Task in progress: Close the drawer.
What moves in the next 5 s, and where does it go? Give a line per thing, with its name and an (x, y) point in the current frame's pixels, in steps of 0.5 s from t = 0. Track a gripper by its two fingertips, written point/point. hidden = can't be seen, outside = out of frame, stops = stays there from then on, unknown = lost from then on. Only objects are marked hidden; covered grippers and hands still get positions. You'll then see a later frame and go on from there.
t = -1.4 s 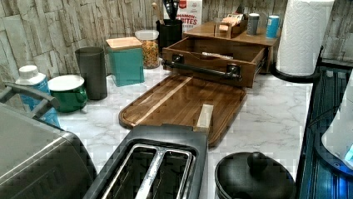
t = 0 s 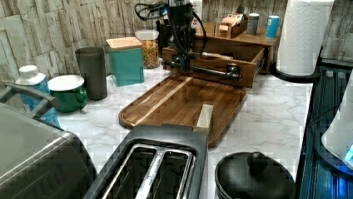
wooden drawer with black handle: (212, 62) (212, 62) (212, 62) (212, 62) (215, 60) (221, 56) (224, 53) stops
robot gripper: (185, 71)/(188, 70) (185, 84)/(188, 83) (186, 87)/(189, 87) (194, 88)/(197, 87) (200, 81)/(203, 81) (205, 73)/(208, 72) (208, 65)/(210, 64) (208, 61)/(211, 60) stops

